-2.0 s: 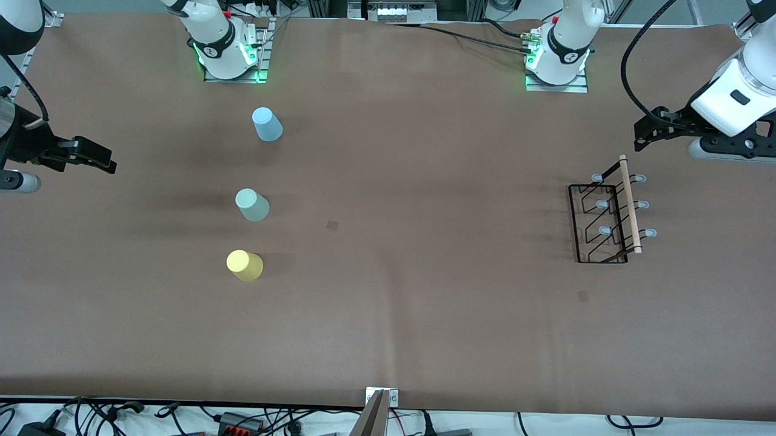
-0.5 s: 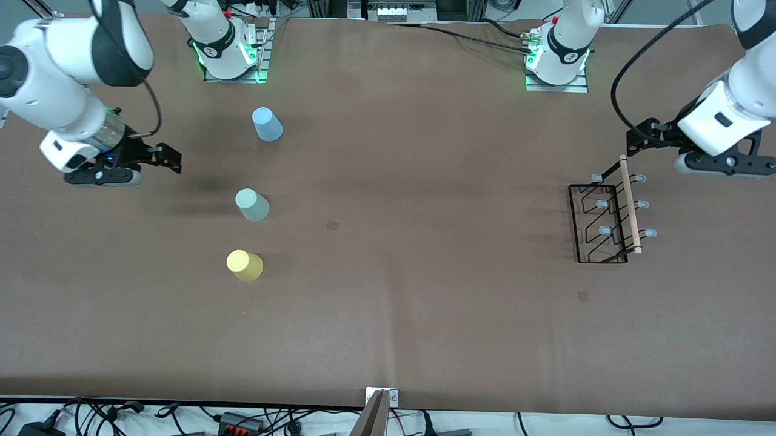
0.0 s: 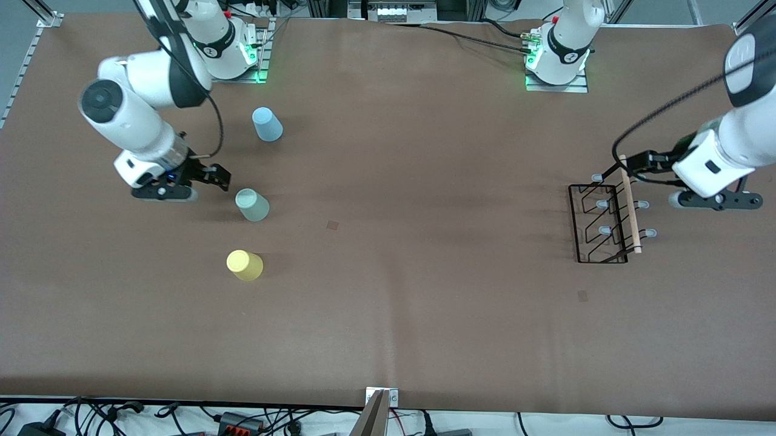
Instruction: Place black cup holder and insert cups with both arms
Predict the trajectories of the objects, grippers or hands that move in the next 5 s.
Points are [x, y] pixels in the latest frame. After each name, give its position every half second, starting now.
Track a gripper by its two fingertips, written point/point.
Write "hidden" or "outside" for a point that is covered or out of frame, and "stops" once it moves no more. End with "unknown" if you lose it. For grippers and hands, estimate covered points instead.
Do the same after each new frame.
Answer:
black wire cup holder with wooden handle: [610, 217] [610, 217] [610, 217] [610, 217] [610, 217] [609, 217] [563, 211] [516, 204] [452, 192] [413, 189] [401, 188]
pale green cup: [252, 205] [252, 205] [252, 205] [252, 205] [252, 205] [252, 205] [244, 201] [236, 198] [212, 184] [199, 171] [205, 171]
robot's left gripper: [630, 172]/[675, 173] [641, 197]/[685, 196] [625, 204]/[663, 203] [617, 206]/[652, 206] [621, 206]/[641, 206] [626, 206]/[633, 206] [626, 206]/[633, 206] [558, 189]/[565, 189] [456, 172]/[462, 172] [411, 173]/[417, 173] [399, 174]/[405, 174]
robot's right gripper: [190, 188]/[224, 189] [210, 203]/[242, 203] [219, 205]/[251, 207] [234, 204]/[265, 205] [231, 202]/[262, 204] [232, 199]/[263, 202] [238, 200]/[259, 202] [235, 197]/[256, 199] [195, 176]/[221, 178] [180, 162]/[208, 162] [185, 162]/[213, 163]

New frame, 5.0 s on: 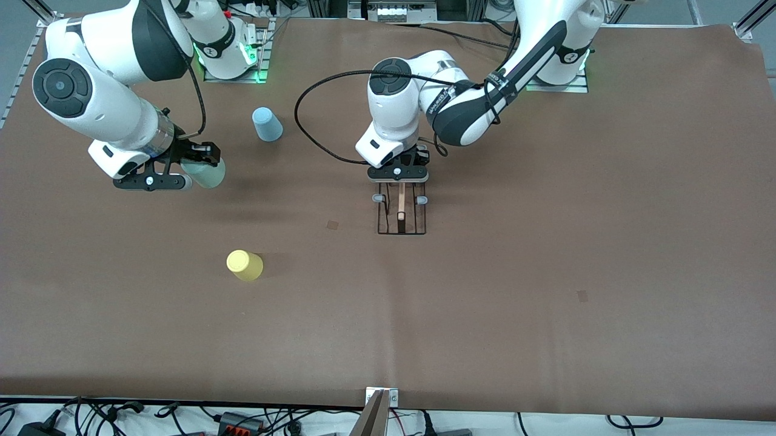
pale green cup: [205, 171] [210, 169] [222, 167] [277, 161] [353, 143] [375, 139] [376, 147] [377, 154] stops
robot's left gripper: [399, 174]/[405, 174] [393, 176]/[410, 176] [402, 179]/[439, 178] [482, 182]/[525, 186] [568, 204]/[614, 212] [606, 200]/[652, 211] [627, 189]/[677, 198] [651, 189]/[700, 193] [655, 163]/[706, 166] [646, 162]/[697, 165] [644, 161]/[695, 164]
robot's right gripper: [185, 162]/[213, 163] [192, 161]/[220, 161] [198, 159]/[226, 160] [264, 149]/[290, 155] [342, 130]/[365, 139] [363, 127]/[385, 135] [366, 132]/[388, 140] [361, 132]/[392, 143] [283, 166]/[319, 174] [208, 221]/[243, 223] [216, 252]/[249, 251]

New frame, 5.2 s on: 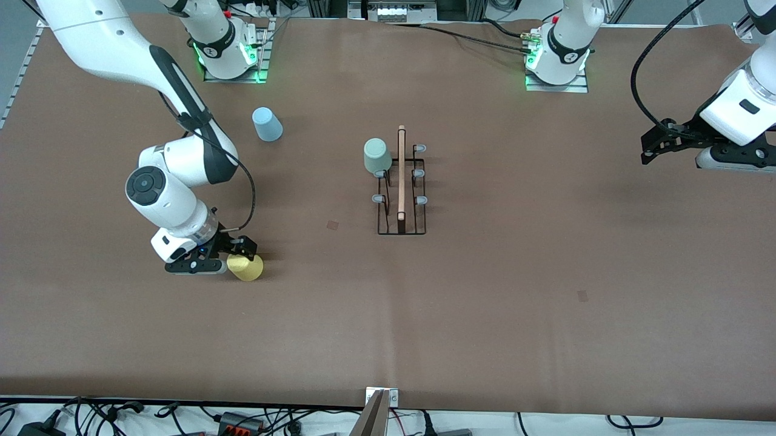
yellow cup: [245, 264] [245, 265] [244, 267] [266, 234] [305, 219] [343, 205] [381, 192] [379, 201] stops
robot's right gripper: [217, 259]/[250, 258] [225, 265]/[256, 264] [229, 268]/[251, 266] [247, 231]/[274, 231] [336, 183]/[362, 186] [357, 191]/[383, 194] [366, 189]/[391, 191] [348, 198]/[384, 204] [256, 198]/[297, 206] [107, 177]/[153, 183] [12, 149]/[57, 161]

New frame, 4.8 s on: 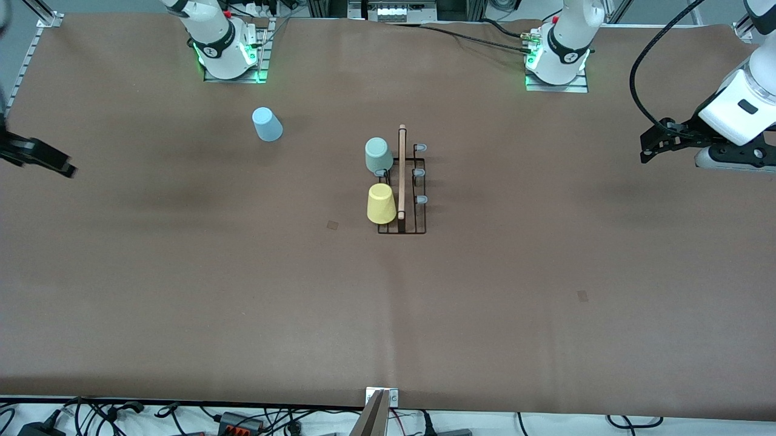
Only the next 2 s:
robot's right gripper: [29, 163]/[74, 173] [22, 150]/[67, 160] [29, 160]/[76, 164] [31, 156]/[78, 159] [32, 156]/[80, 159]

